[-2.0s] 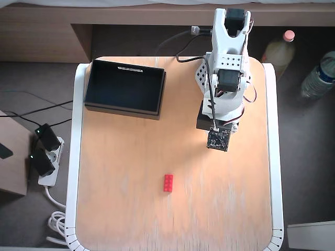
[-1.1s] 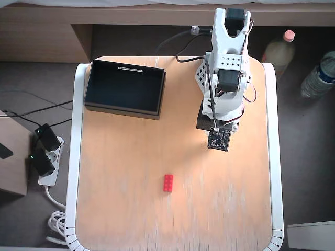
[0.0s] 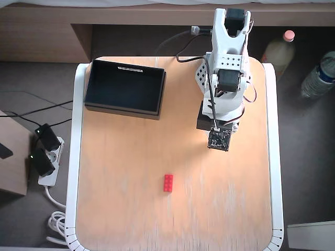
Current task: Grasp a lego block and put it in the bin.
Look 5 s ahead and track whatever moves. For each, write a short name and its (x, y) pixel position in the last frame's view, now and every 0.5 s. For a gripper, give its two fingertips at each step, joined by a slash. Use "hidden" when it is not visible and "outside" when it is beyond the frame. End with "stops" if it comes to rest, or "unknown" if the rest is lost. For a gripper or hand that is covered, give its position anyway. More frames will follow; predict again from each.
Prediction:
white robot gripper: (211, 136)/(218, 138) (212, 139)/(219, 140) (213, 141)/(220, 142) (202, 153)/(211, 154) (183, 163)/(193, 164) (167, 172)/(178, 175) (159, 181)/(175, 185) (158, 183)/(175, 188) (158, 183)/(175, 188) (159, 183)/(177, 188) (163, 183)/(177, 187)

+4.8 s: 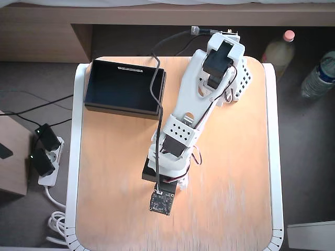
red lego brick: hidden hidden hidden hidden hidden (129, 104) (129, 88) (131, 88) (129, 89) (126, 94) (124, 98)
white robot gripper: (161, 184)/(178, 188) (165, 183)/(174, 185) (164, 179)/(173, 182) (156, 164)/(164, 168) (142, 136)/(149, 142) (126, 99)/(131, 108) (127, 83)/(131, 93) (129, 84)/(133, 94) (127, 84)/(131, 94) (121, 82)/(125, 94) (119, 98)/(123, 107)

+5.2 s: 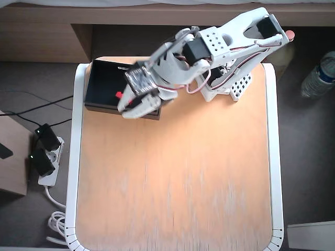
white robot gripper: (119, 110)/(124, 116) (162, 148)/(168, 150) (193, 164)/(199, 165) (205, 163)/(211, 163) (209, 159)/(215, 159) (209, 148)/(215, 150) (208, 145)/(214, 149) stops

